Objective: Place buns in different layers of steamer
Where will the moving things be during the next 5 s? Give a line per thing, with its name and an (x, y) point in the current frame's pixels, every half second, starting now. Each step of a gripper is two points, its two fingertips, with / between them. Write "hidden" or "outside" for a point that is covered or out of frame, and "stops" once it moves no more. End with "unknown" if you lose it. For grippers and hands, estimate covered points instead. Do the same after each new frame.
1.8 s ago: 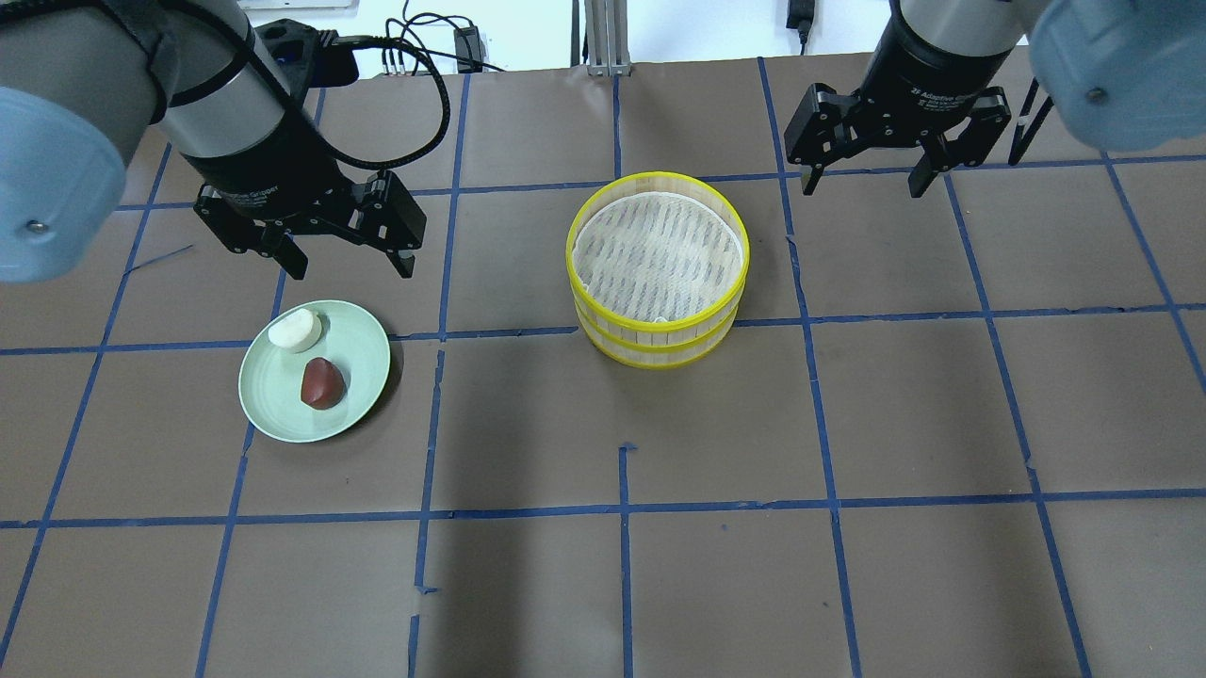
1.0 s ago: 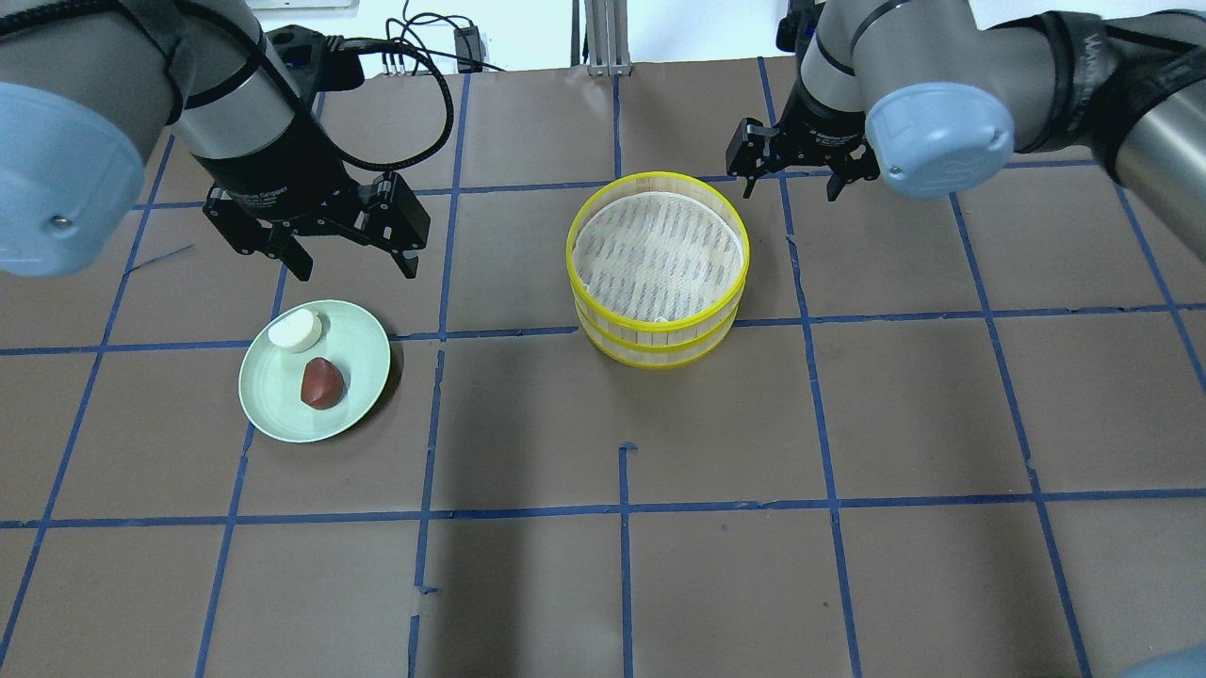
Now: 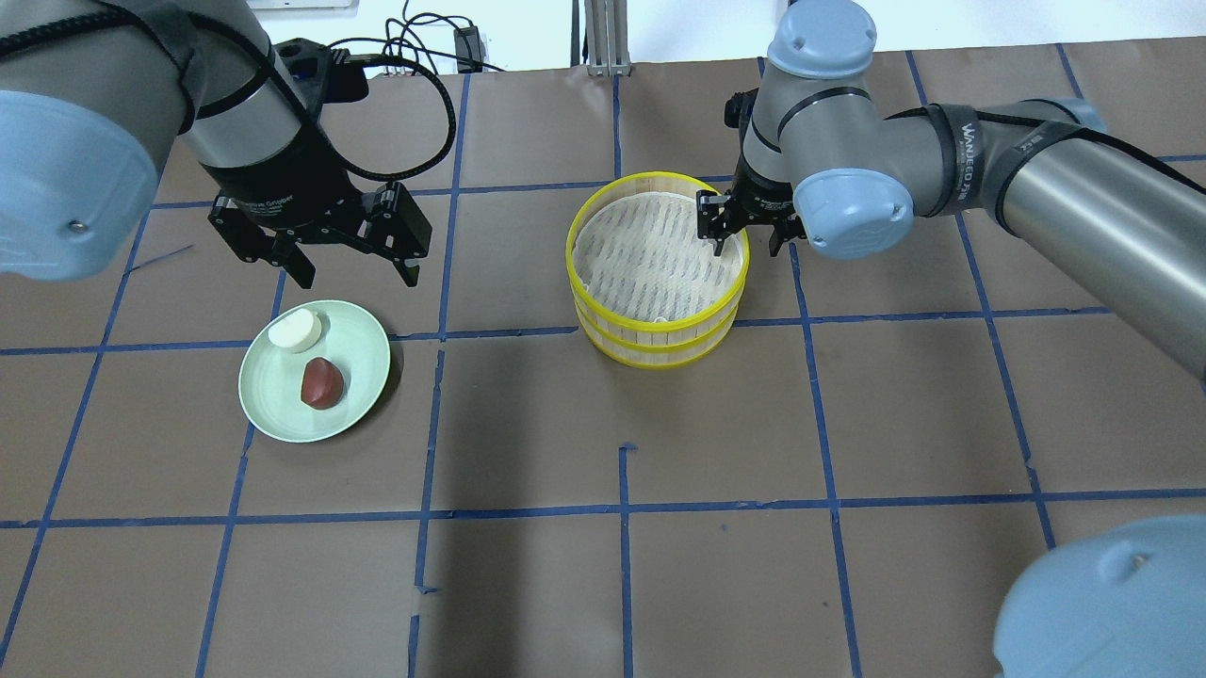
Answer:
yellow-rimmed steamer tier: (658, 258) (663, 257) (683, 245) (746, 232) (819, 225) (835, 227) (841, 230) (840, 232) (841, 233) (847, 225) (853, 217)
white bun: (294, 330) (294, 330) (294, 330) (294, 330) (294, 330) (294, 330) (293, 331) (295, 331) (293, 331) (298, 314) (303, 297)
robot's left gripper: (318, 282)/(412, 280) (319, 283)/(413, 281) (312, 281)/(407, 278) (228, 279)/(315, 271) (208, 319)/(280, 313) (219, 338)/(282, 335) (250, 334)/(309, 330) (274, 329)/(332, 329) (272, 338)/(319, 340) (283, 339)/(301, 340) (302, 303)/(308, 303)
robot's right gripper: (727, 255)/(761, 255) (746, 254)/(753, 254) (770, 236)/(776, 236) (844, 216)/(851, 216) (916, 210)/(922, 209) (934, 211)/(941, 210) (934, 212)/(940, 212) (931, 220)/(938, 219) (932, 218)/(939, 217) (933, 216)/(940, 216) (953, 200)/(960, 199)

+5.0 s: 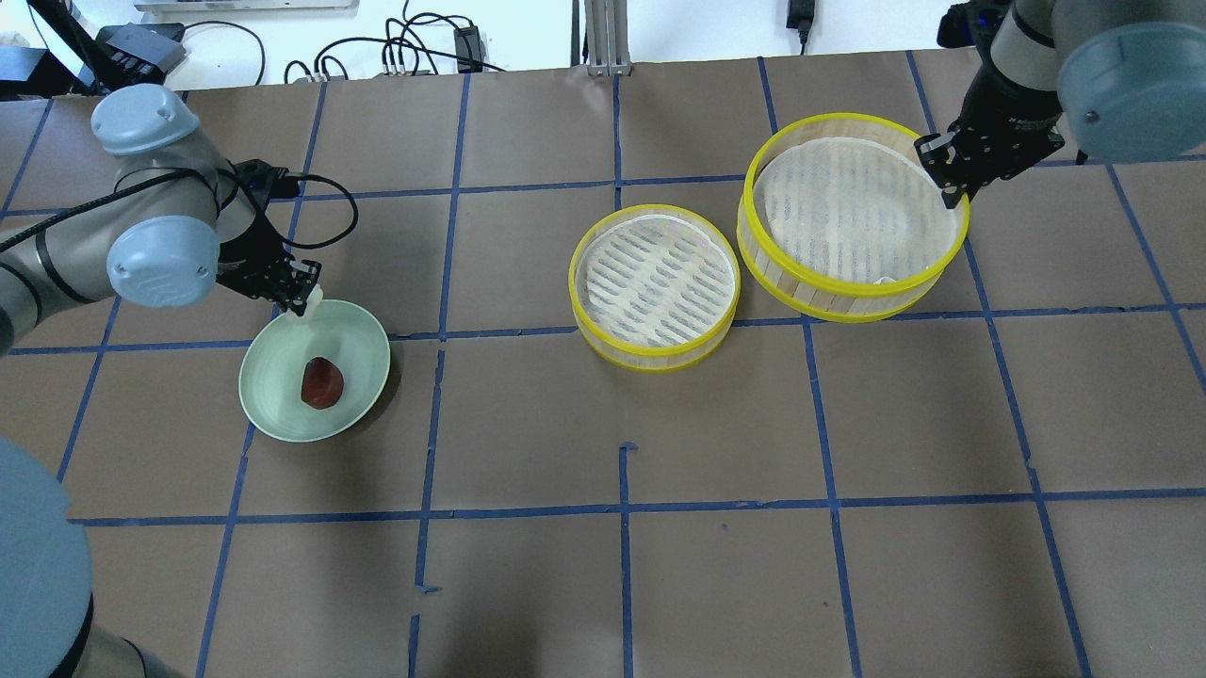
yellow-rimmed steamer tier: (854, 217) (873, 218) (892, 220) (895, 222) (867, 221) (789, 225) (702, 238) (678, 248) stops
white bun: (303, 296) (432, 262) (573, 239) (624, 272) (646, 306) (658, 318) (658, 318) hidden hidden hidden hidden
reddish-brown bun: (322, 382) (322, 382) (322, 382) (322, 382) (322, 382) (322, 382) (322, 382) (322, 382) (322, 382) (324, 379) (320, 344)
robot's left gripper: (306, 300)/(313, 300) (467, 238)/(474, 235) (603, 256)/(610, 251) (603, 266)/(640, 245) (571, 245)/(617, 220) (414, 252)/(478, 229) (318, 303)/(382, 288) (299, 354)/(360, 344) (303, 380)/(356, 370) (321, 382)/(344, 378) (318, 348)/(325, 347)
robot's right gripper: (955, 200)/(962, 199) (978, 198)/(986, 197) (993, 202)/(1000, 201) (991, 204)/(999, 203) (984, 204)/(992, 203) (890, 213)/(897, 212) (791, 233)/(798, 233) (771, 246)/(777, 246) stops

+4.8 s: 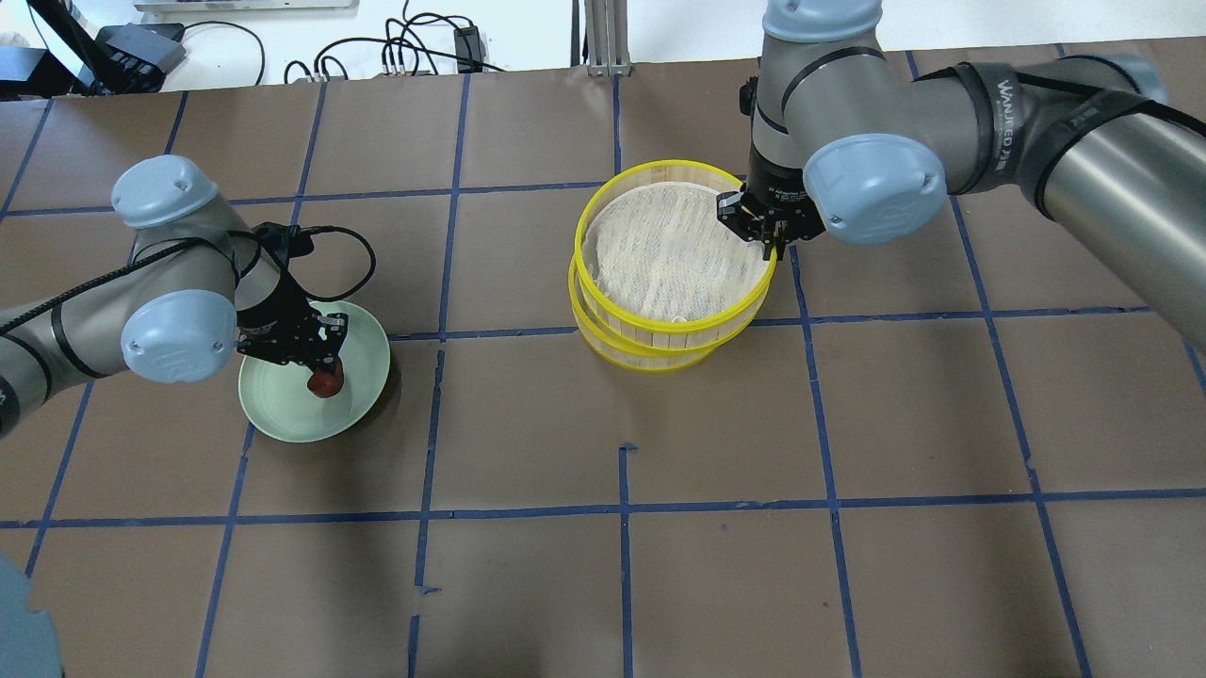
reddish-brown bun: (326, 375) (314, 312) (344, 285) (378, 261) (396, 249) stops
robot's left gripper: (325, 372)/(333, 370) (313, 310)/(319, 308) (366, 250)/(373, 248) (390, 243)/(396, 241) stops
robot's right gripper: (768, 252)/(775, 252) (760, 252)/(767, 252) (750, 253)/(757, 253) (746, 257)/(752, 257) stops

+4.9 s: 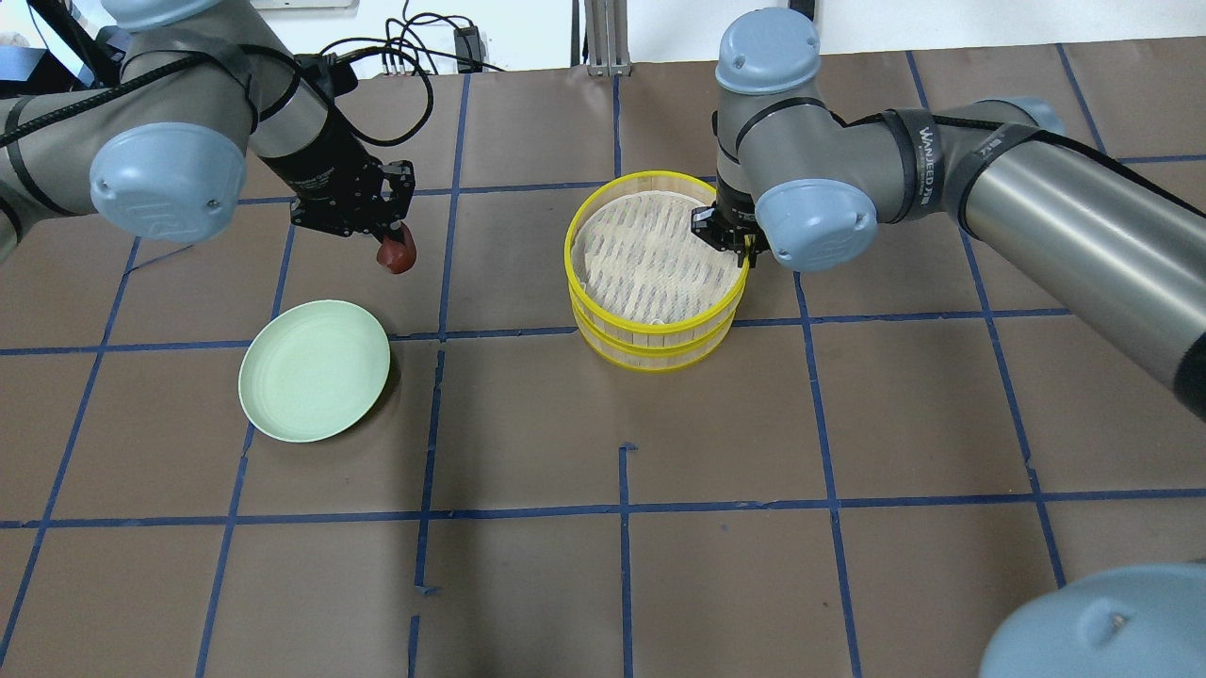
reddish-brown bun: (396, 249) (396, 249) (404, 246) (485, 217) (555, 223) (624, 229) (668, 238) (654, 253) (656, 259) (665, 258) (665, 258)
robot's left gripper: (393, 242)/(399, 240) (393, 242)/(399, 240) (396, 232)/(402, 229) (472, 209)/(478, 206) (616, 226)/(621, 222) (642, 251)/(661, 240) (620, 254)/(678, 221) (610, 247)/(677, 210) (497, 214)/(571, 176) (285, 223)/(382, 200) (259, 247)/(358, 232)
robot's right gripper: (743, 259)/(749, 260) (741, 261)/(750, 262) (745, 229)/(784, 228) (803, 198)/(892, 201) (840, 195)/(942, 197) (840, 196)/(943, 199) (839, 195)/(942, 198) (840, 195)/(942, 198) (840, 191)/(943, 194) (838, 188)/(941, 191) (839, 180)/(942, 181)

